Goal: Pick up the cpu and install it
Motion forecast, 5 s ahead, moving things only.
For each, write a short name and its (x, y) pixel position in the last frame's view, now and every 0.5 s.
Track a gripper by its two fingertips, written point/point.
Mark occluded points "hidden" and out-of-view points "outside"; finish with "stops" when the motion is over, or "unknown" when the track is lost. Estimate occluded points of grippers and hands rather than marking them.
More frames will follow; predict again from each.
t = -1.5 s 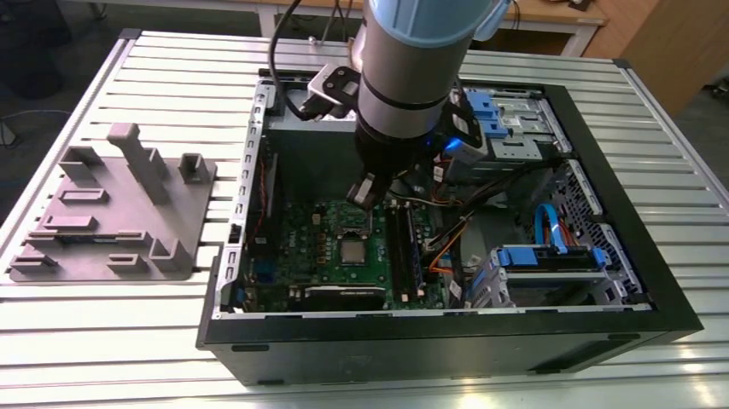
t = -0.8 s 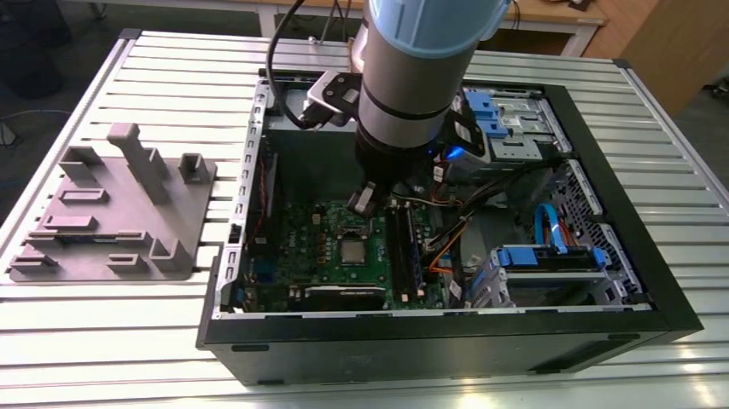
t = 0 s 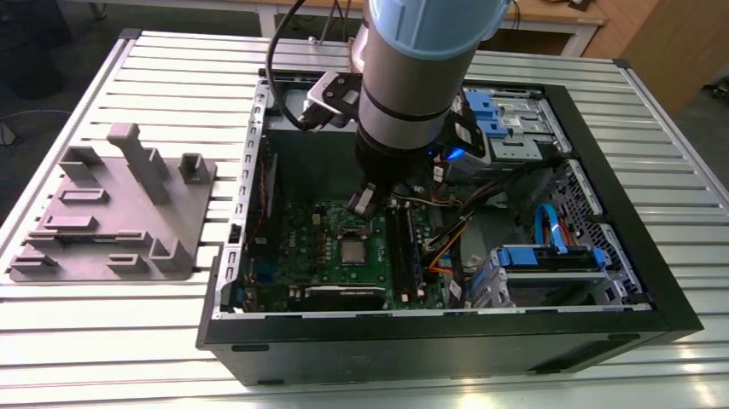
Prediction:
metal CPU socket load plate: (353, 226) (353, 227) (353, 228) (353, 229) (353, 230) (353, 247) stops
gripper: (380, 209)/(380, 209) (380, 210)/(380, 210) (381, 211)/(381, 211) (381, 211)/(381, 212) (381, 212)/(381, 212) (381, 214)/(381, 214) (381, 215)/(381, 215) (377, 219)/(377, 219) (371, 222)/(371, 222) stops

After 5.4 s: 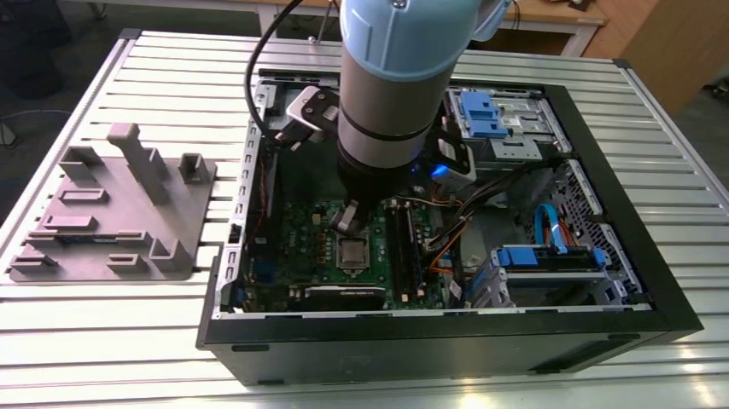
gripper: (367, 223)/(367, 223) (368, 223)/(368, 223) (378, 223)/(378, 223) (383, 219)/(383, 219) (389, 213)/(389, 213) (391, 206)/(391, 206) stops

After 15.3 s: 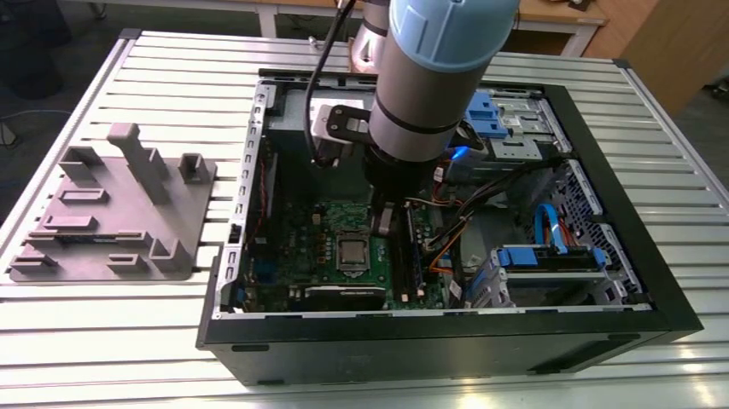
thin metal socket lever: (372, 227) (372, 228) (372, 229) (373, 232) (374, 235) (374, 238) (374, 241) (374, 243) stops
gripper: (382, 226)/(382, 226) (382, 230)/(382, 230) (383, 234)/(383, 234) (382, 239)/(382, 239) (382, 243)/(382, 243) (383, 248)/(383, 248) (383, 252)/(383, 252) (382, 254)/(382, 254) (382, 256)/(382, 257) (382, 259)/(382, 259) (382, 263)/(382, 263)

